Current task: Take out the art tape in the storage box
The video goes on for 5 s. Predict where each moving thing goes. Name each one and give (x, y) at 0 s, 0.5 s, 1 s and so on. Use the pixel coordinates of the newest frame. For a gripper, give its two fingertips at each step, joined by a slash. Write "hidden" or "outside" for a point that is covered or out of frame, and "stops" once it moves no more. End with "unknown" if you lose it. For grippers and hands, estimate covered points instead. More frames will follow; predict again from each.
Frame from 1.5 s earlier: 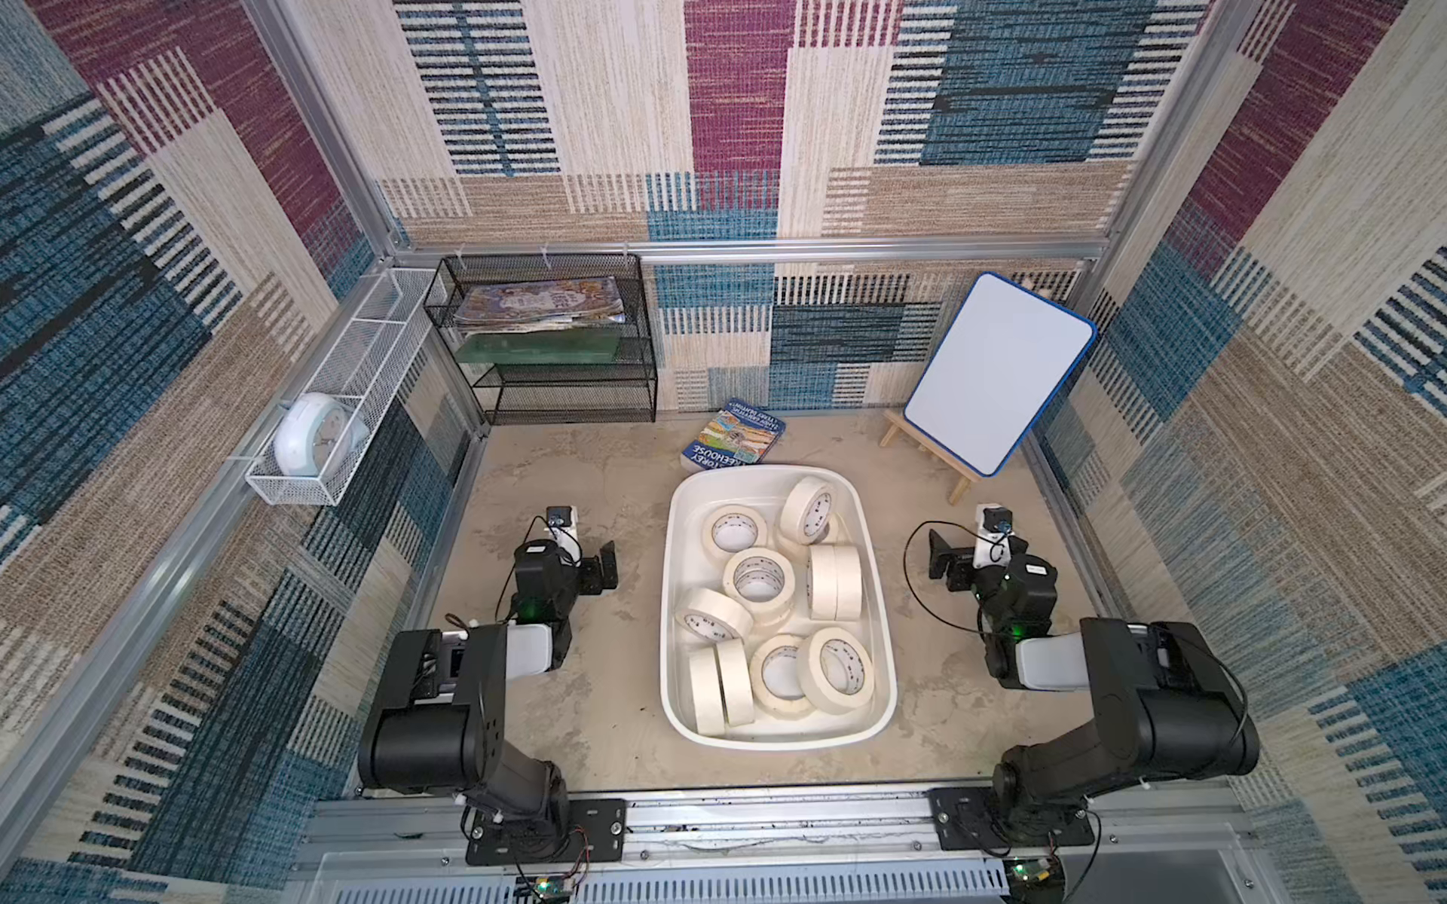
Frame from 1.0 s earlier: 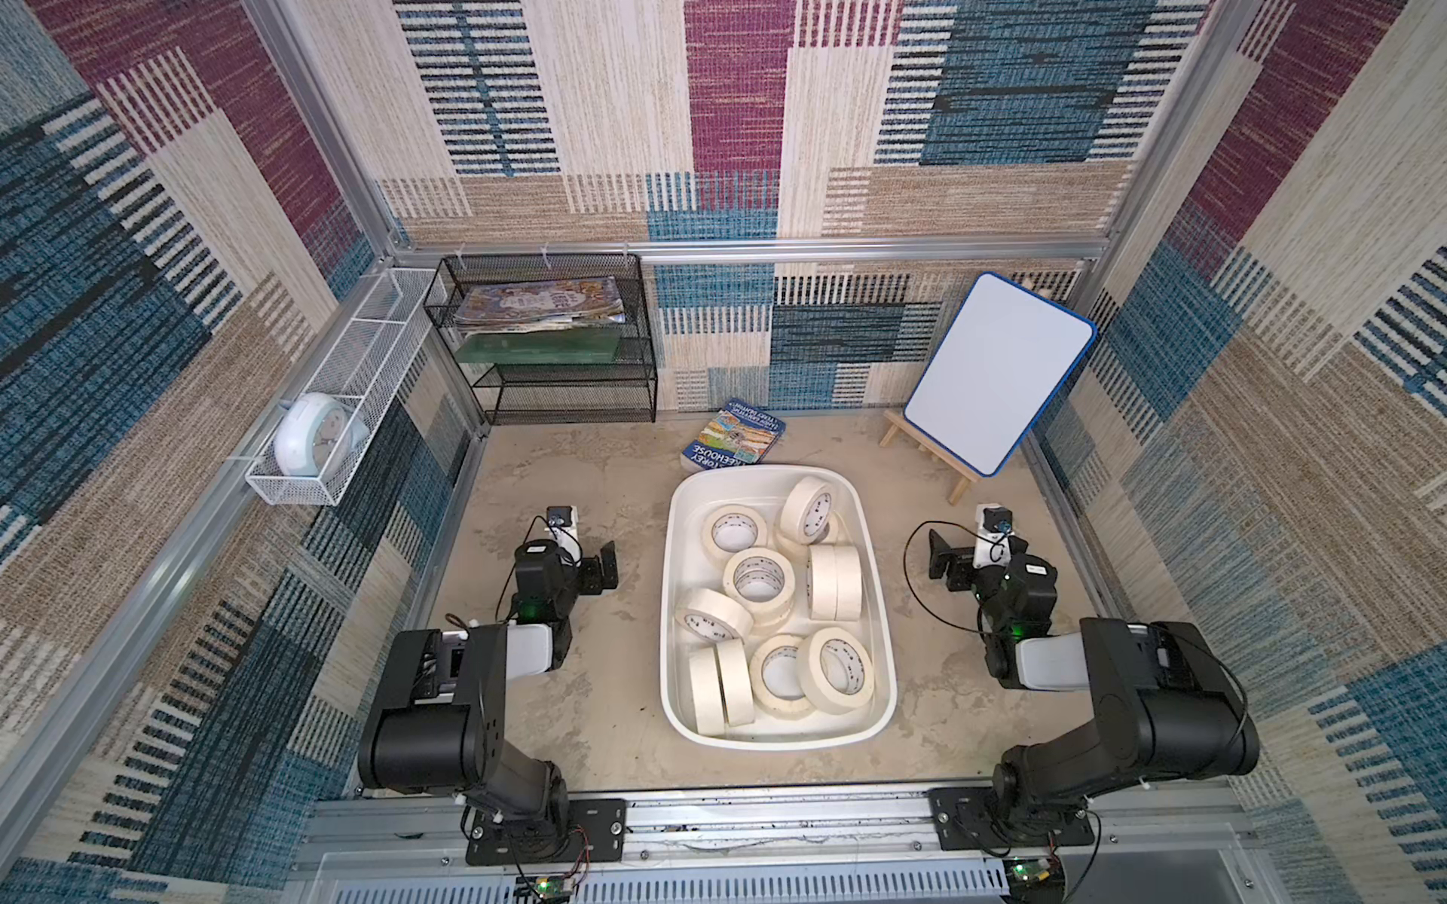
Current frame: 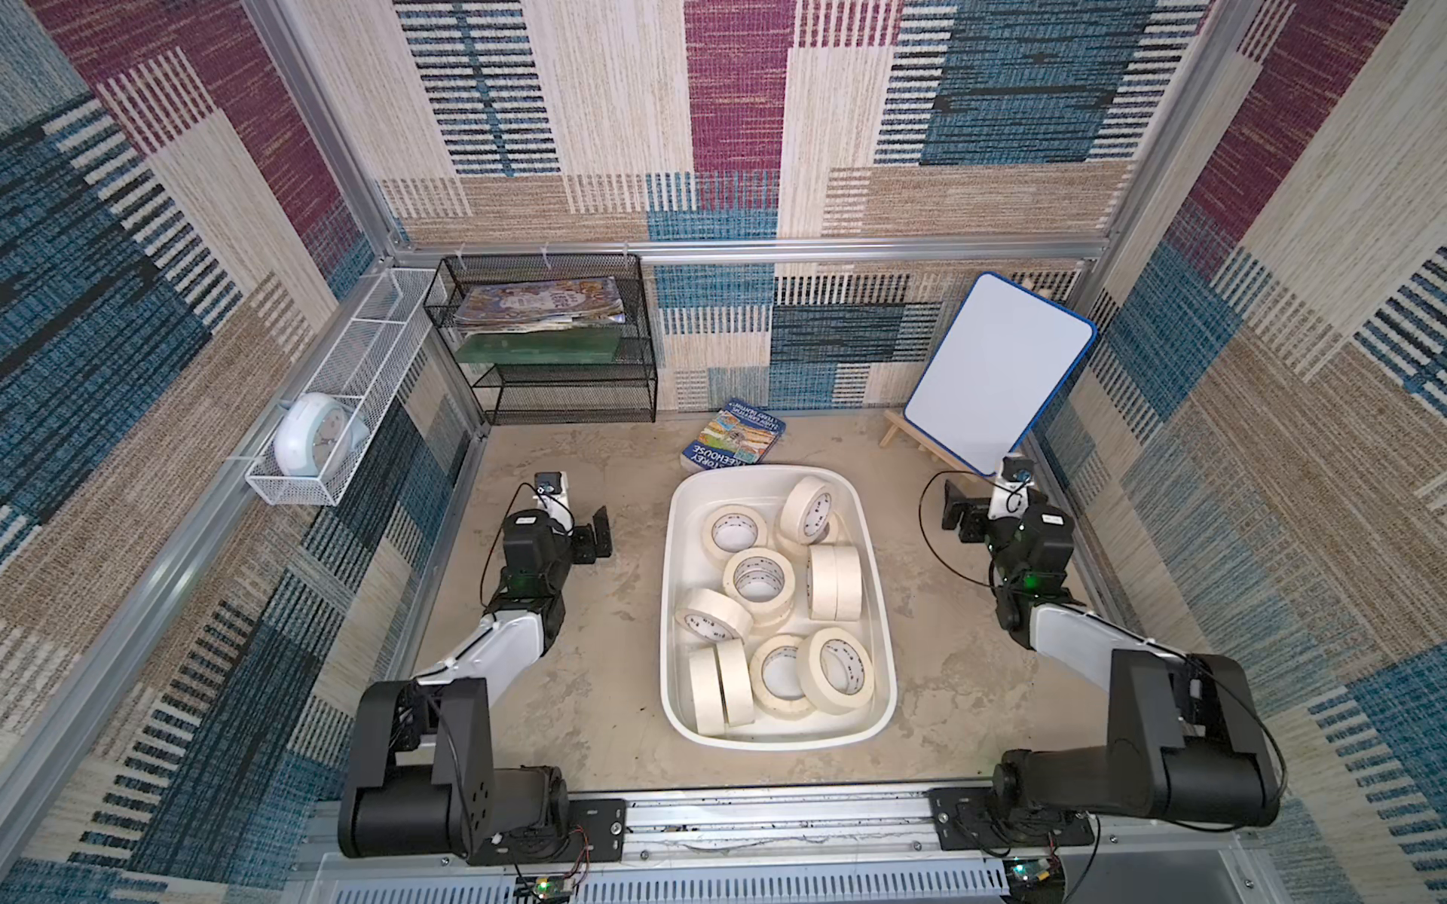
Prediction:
cream masking tape roll: (760, 581) (760, 581) (760, 581) (760, 581) (760, 577) (754, 538) (624, 502) (572, 520) (549, 531) (541, 525) (537, 522)
robot's left gripper: (548, 512)/(605, 512) (594, 495)/(651, 504) (718, 505)/(752, 526) (724, 552)/(753, 569) (735, 562)/(748, 569) (735, 535)/(743, 539) (591, 495)/(603, 496) (541, 526)/(552, 524) (518, 541)/(528, 538) (508, 533)/(518, 529) (492, 539)/(531, 522)
robot's right gripper: (949, 482)/(1008, 482) (916, 484)/(975, 482) (912, 514)/(971, 513) (913, 523)/(971, 522) (913, 525)/(971, 525) (912, 525)/(971, 524) (907, 528)/(964, 527) (893, 526)/(949, 523) (852, 527)/(878, 524) (811, 515)/(832, 519) (792, 505)/(811, 512)

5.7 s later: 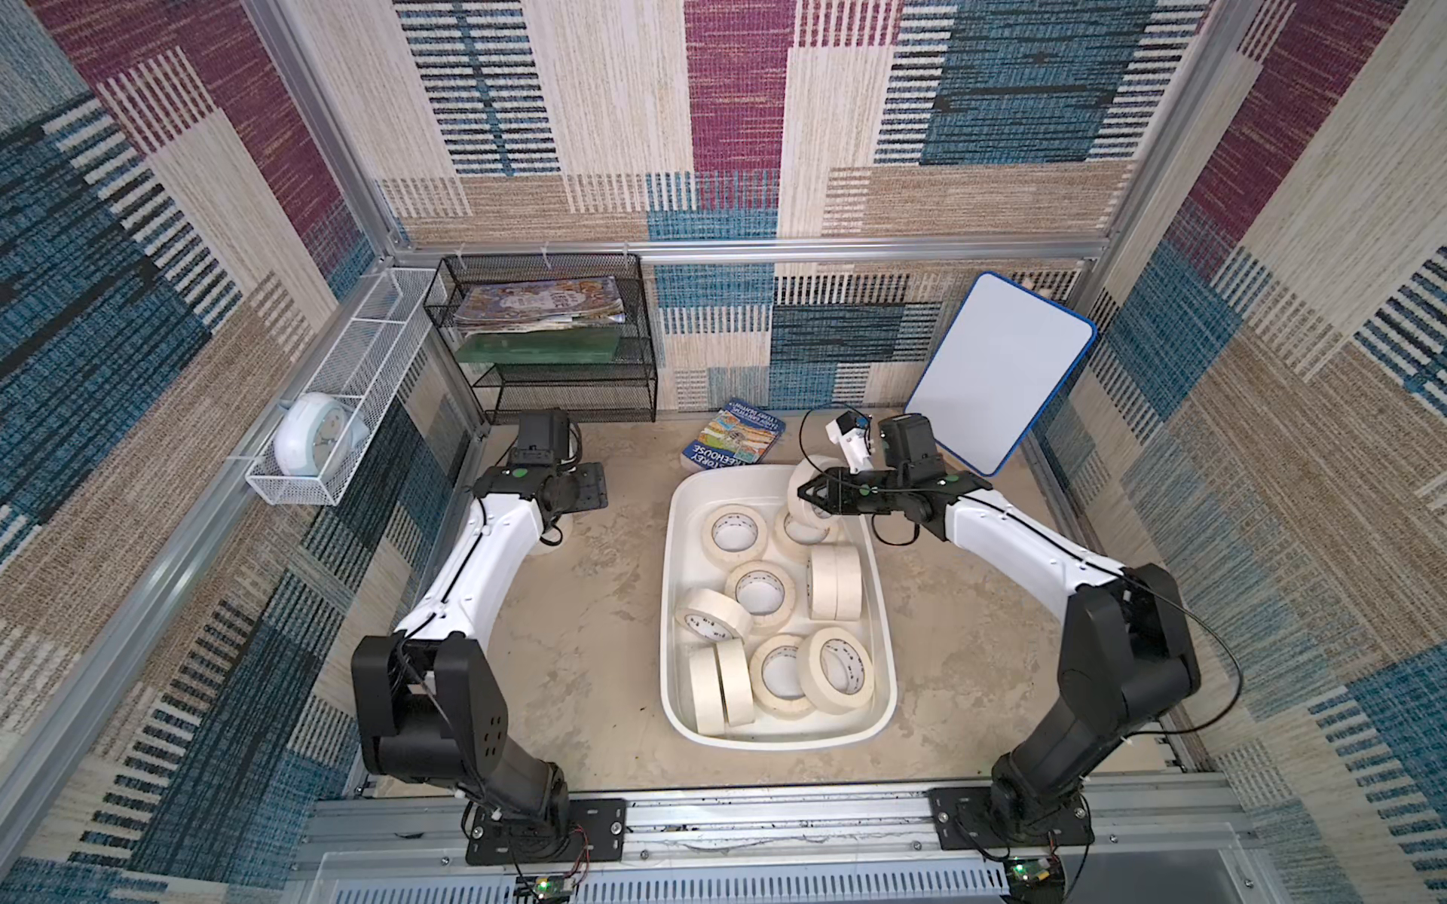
cream masking tape roll: (814, 490) (995, 502) (1030, 531) (1022, 530) (1022, 529) (1022, 529) (1022, 529) hidden hidden hidden hidden
cream masking tape roll: (732, 533) (732, 533) (732, 533) (732, 533) (732, 533) (732, 533) (732, 533) (724, 487) hidden (604, 507) (590, 526)
robot's left gripper: (552, 493)/(597, 487) (618, 477)/(662, 481) (710, 510)/(747, 529) (712, 518)/(751, 538) (727, 523)/(763, 541) (748, 528)/(774, 543) (755, 548)/(763, 552) (758, 487)/(769, 493) (639, 475)/(651, 476) (636, 498)/(646, 497) (609, 520)/(620, 519)
robot's right gripper: (800, 491)/(808, 492) (963, 487)/(975, 489) (997, 514)/(1007, 518) (977, 522)/(1012, 534) (942, 506)/(995, 516) (916, 517)/(964, 525) (916, 516)/(963, 523) (913, 521)/(960, 528) (908, 525)/(955, 530) (908, 526)/(956, 531) (876, 541)/(921, 539)

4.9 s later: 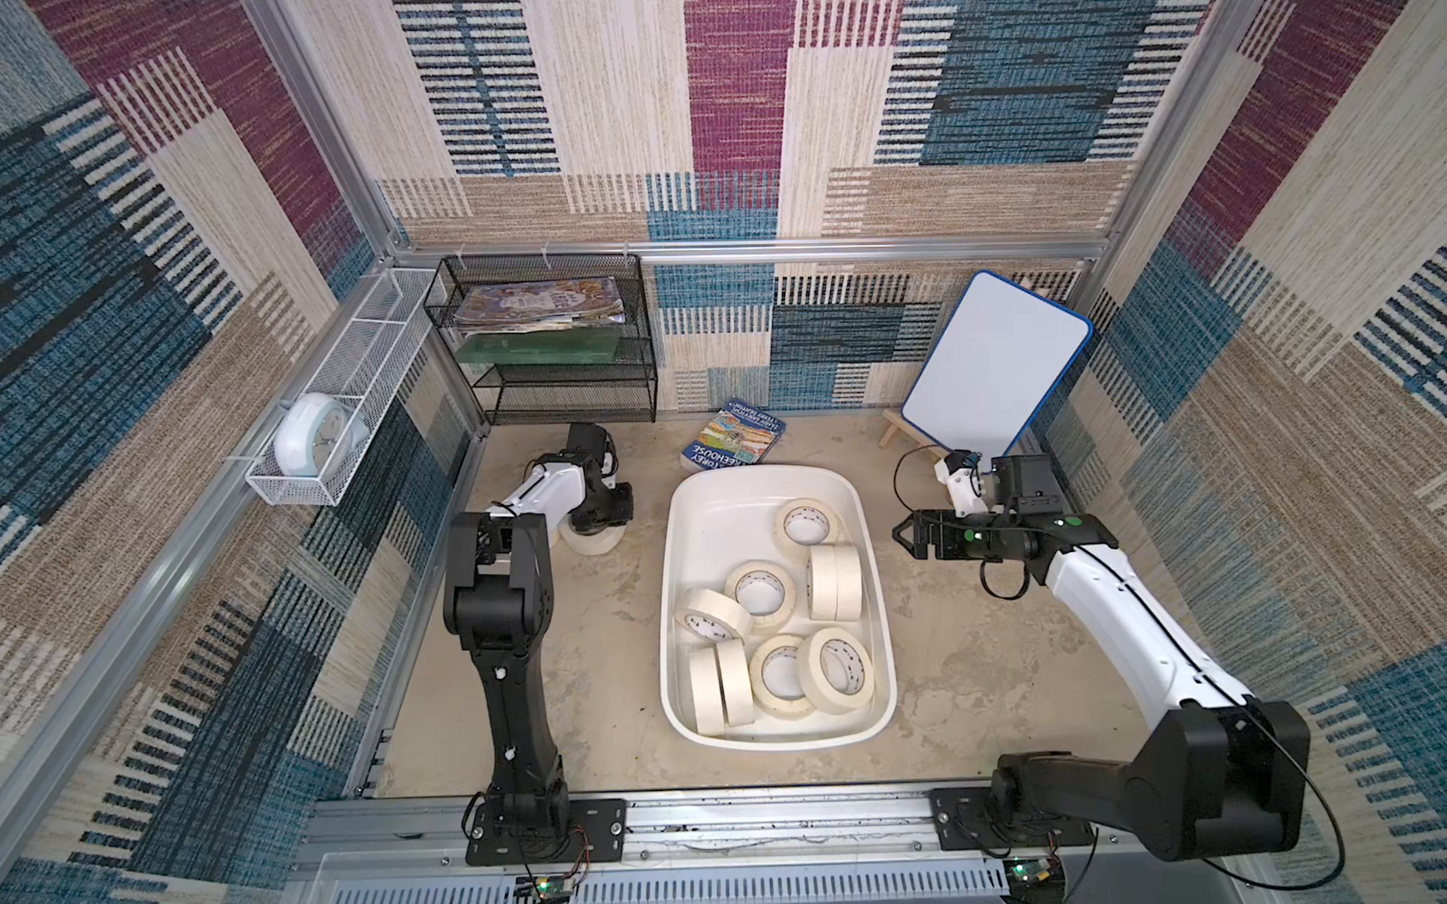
cream masking tape roll: (807, 527) (807, 527) (807, 527) (807, 526) (813, 523) (896, 501) (955, 526) stops
robot's left gripper: (615, 520)/(626, 518) (602, 521)/(623, 518) (592, 498)/(638, 497) (620, 523)/(676, 535) (616, 529)/(674, 540) (619, 532)/(677, 543) (628, 535)/(685, 549) (627, 539)/(683, 553) (637, 552)/(691, 569) (686, 615)/(726, 635) (715, 596)/(755, 615)
robot's right gripper: (893, 533)/(940, 534) (822, 530)/(867, 519) (769, 526)/(804, 513) (764, 541)/(791, 531) (775, 530)/(784, 527) (827, 481)/(839, 478) (926, 522)/(938, 523) (920, 518)/(931, 520) (917, 517)/(946, 520) (892, 511)/(923, 509) (893, 511)/(924, 509)

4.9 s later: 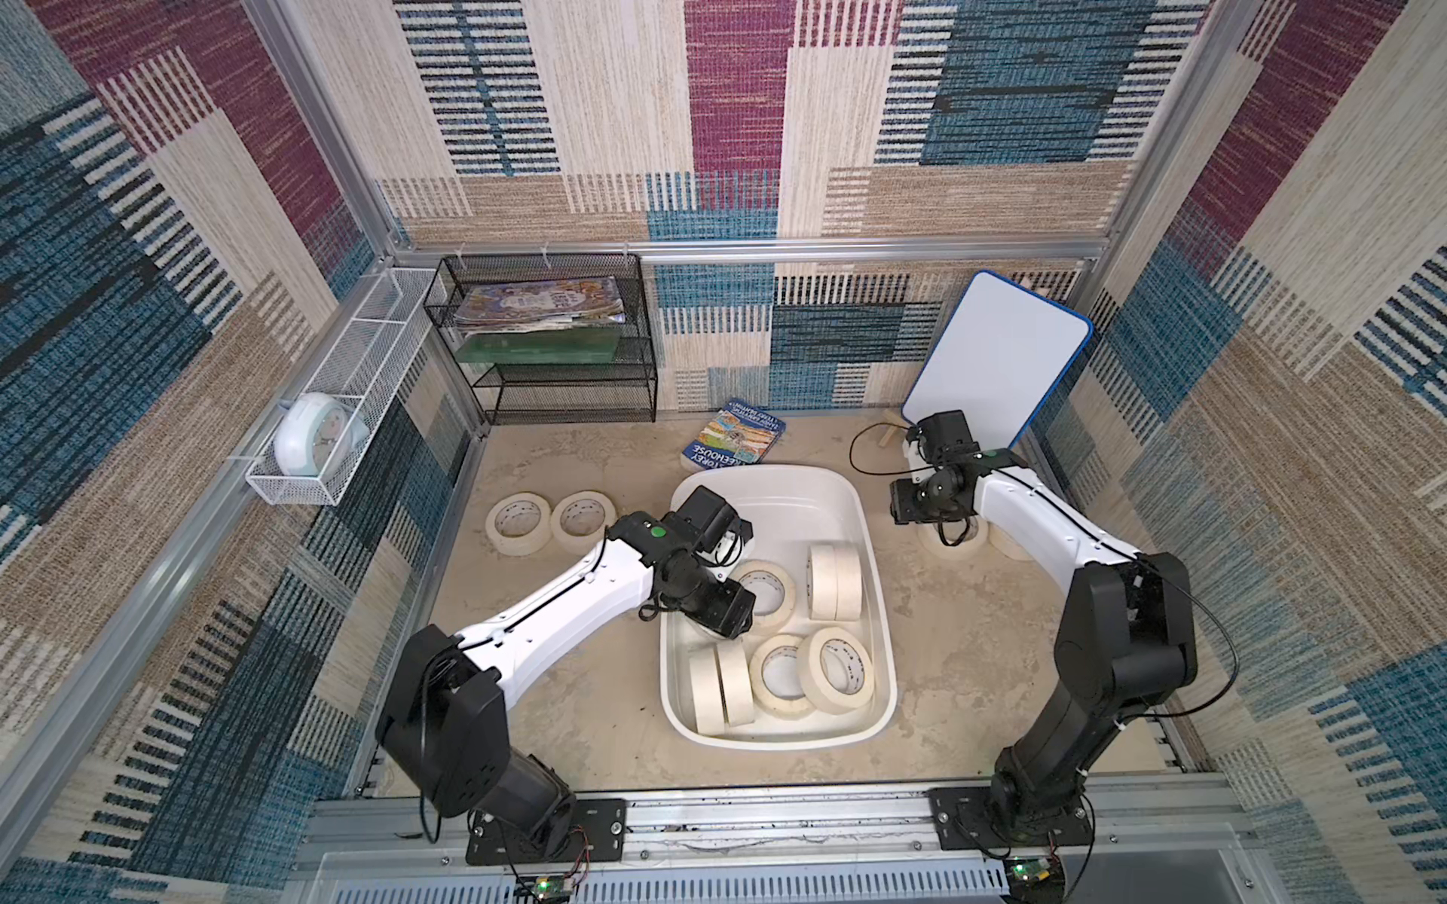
cream masking tape roll: (715, 617) (730, 592) (726, 597) (735, 593) (748, 583) (685, 572) (559, 572) (525, 580) (511, 576) (507, 576) hidden
robot's left gripper: (708, 607)/(749, 627) (735, 529)/(776, 550) (687, 567)/(728, 581) (715, 561)/(747, 571) (726, 562)/(734, 564) (695, 528)/(704, 531) (513, 577)/(524, 572) (484, 594)/(494, 589) (462, 585)/(486, 574) (467, 548)/(526, 526) (583, 547)/(642, 549)
robot's right gripper: (892, 511)/(924, 509) (893, 514)/(925, 512) (891, 519)/(922, 517) (891, 520)/(922, 517) (892, 518)/(923, 515) (878, 516)/(921, 510) (852, 511)/(894, 501) (844, 519)/(885, 507) (808, 544)/(846, 523) (756, 562)/(785, 539) (748, 574)/(775, 554)

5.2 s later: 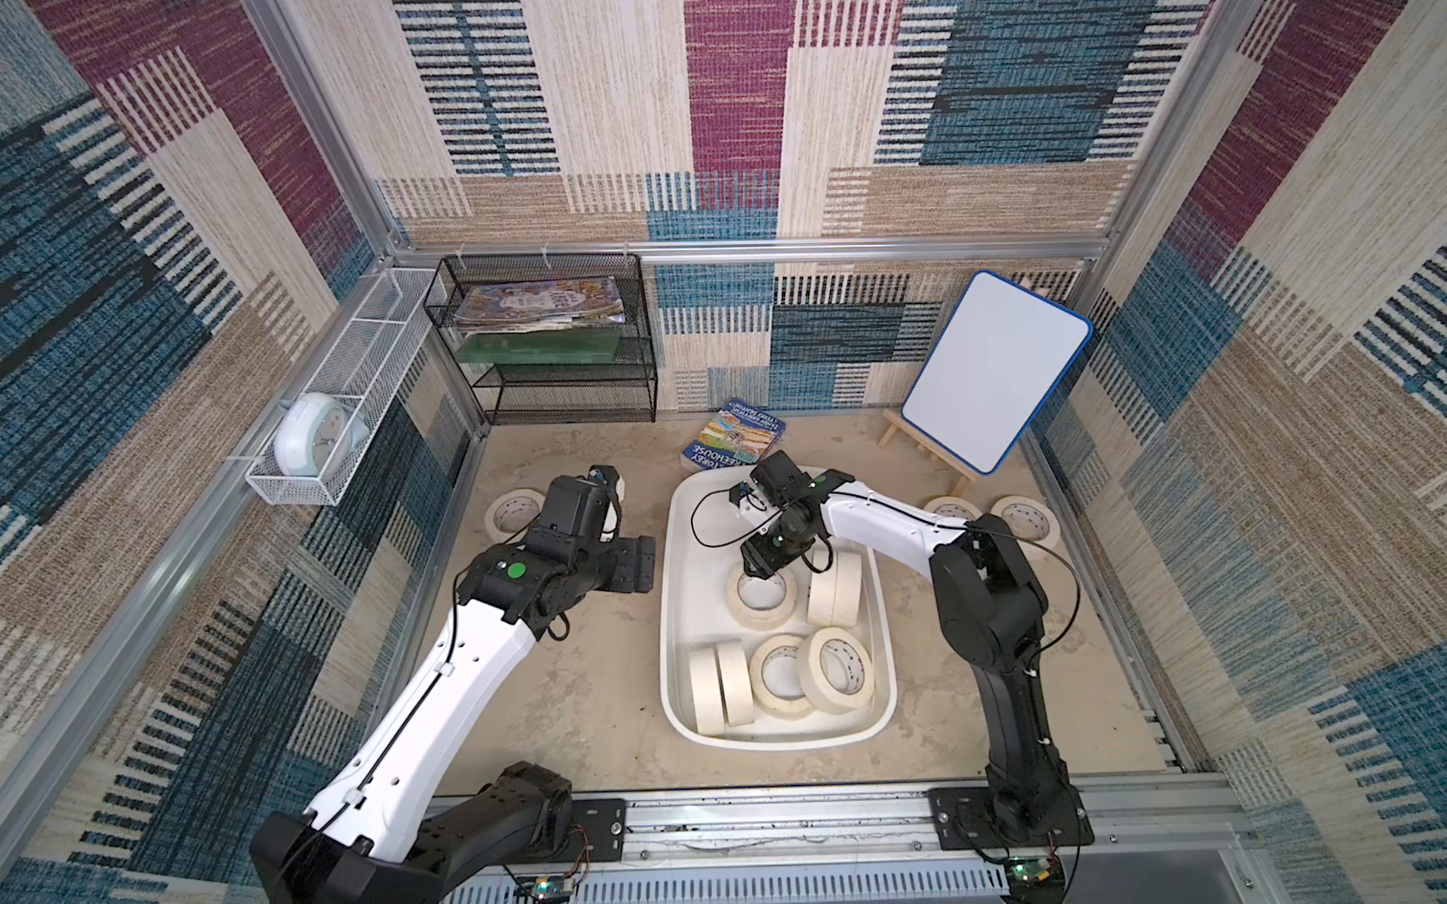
cream masking tape roll: (760, 592) (760, 592) (759, 566) (844, 529) (952, 572) stops
cream masking tape roll: (705, 689) (705, 689) (705, 689) (705, 689) (705, 689) (705, 689) (705, 689) (707, 691) (713, 662) (725, 626) (728, 614)
cream masking tape roll: (735, 683) (735, 683) (735, 683) (735, 683) (735, 683) (735, 683) (735, 683) (736, 683) (748, 668) (756, 656) (755, 658)
robot's left gripper: (595, 551)/(653, 556) (596, 556)/(654, 560) (598, 561)/(655, 565) (608, 562)/(665, 569) (643, 556)/(696, 572) (658, 581)/(708, 606) (676, 630)/(719, 656) (707, 691)/(740, 713) (742, 649)/(772, 668) (715, 559)/(752, 577) (700, 599)/(743, 616)
robot's right gripper: (748, 574)/(770, 558) (759, 586)/(785, 565) (770, 558)/(778, 552) (879, 486)/(890, 482) (973, 587)/(986, 590) (982, 591)/(994, 595) (955, 550)/(992, 558) (925, 535)/(962, 539) (922, 536)/(958, 538) (916, 537)/(951, 538) (911, 540)/(946, 540)

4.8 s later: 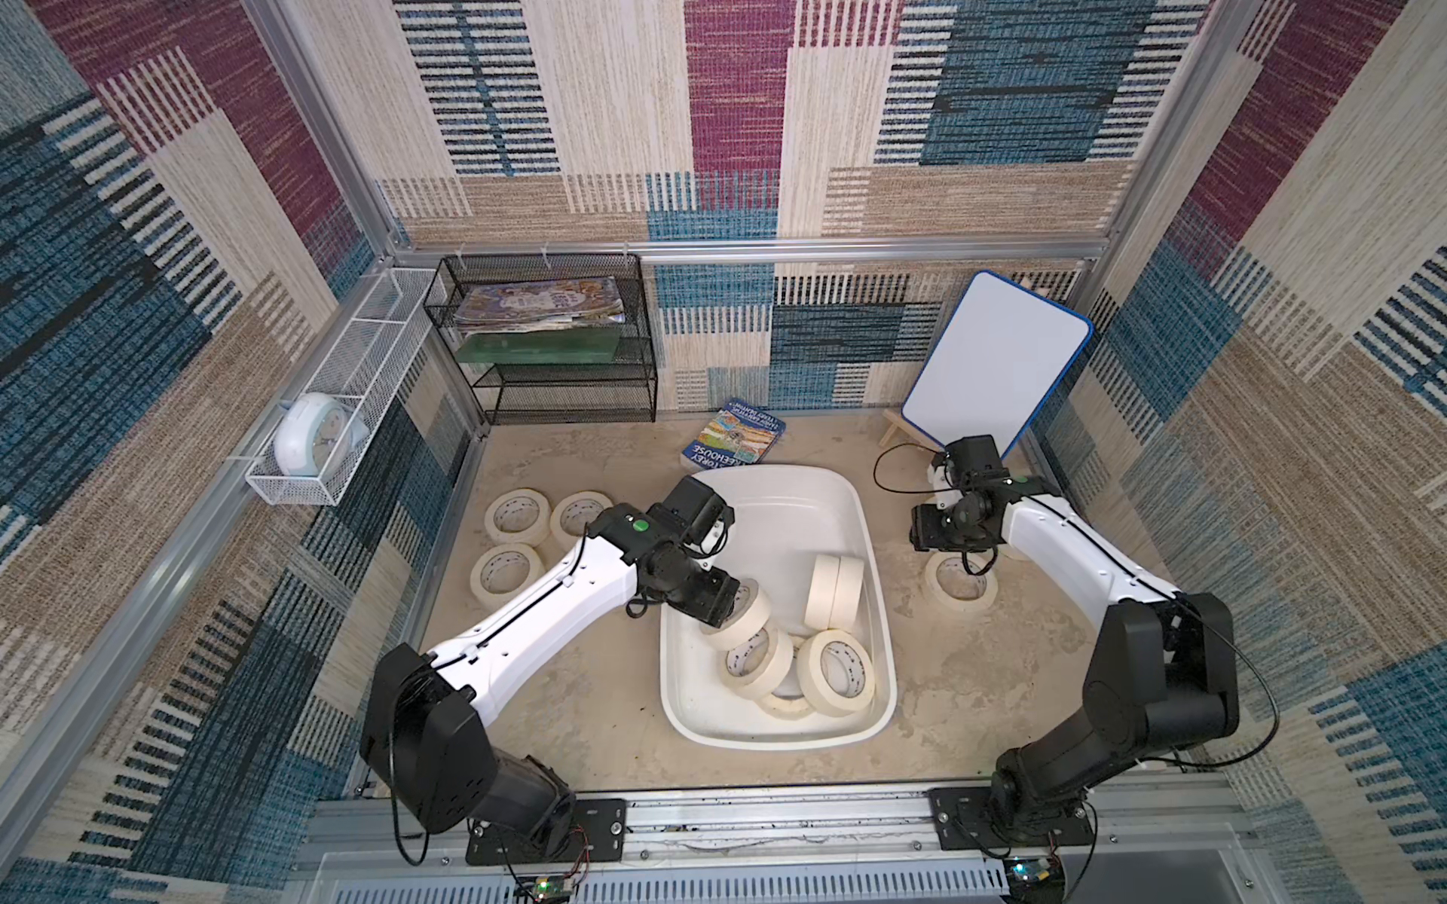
cream masking tape roll: (735, 615) (721, 612) (721, 609) (719, 566) (591, 579) (582, 596) (580, 582) stops
cream masking tape roll: (755, 658) (755, 657) (753, 656) (751, 654) (751, 653) (751, 653) (751, 653) (751, 653) (751, 653) (746, 638) (764, 588)
robot's left gripper: (688, 594)/(730, 611) (717, 610)/(758, 630) (751, 613)/(774, 623) (761, 574)/(772, 579) (609, 561)/(622, 561) (607, 586)/(618, 583) (604, 571)/(615, 568) (586, 569)/(622, 560) (564, 541)/(612, 532) (557, 547)/(607, 538) (583, 541)/(632, 537)
robot's right gripper: (912, 538)/(947, 539) (911, 543)/(945, 543) (911, 544)/(945, 544) (911, 543)/(946, 543) (879, 525)/(920, 519) (877, 532)/(917, 525) (875, 536)/(916, 528) (832, 551)/(871, 533) (751, 626)/(780, 597) (764, 638)/(771, 630) (815, 548)/(826, 542)

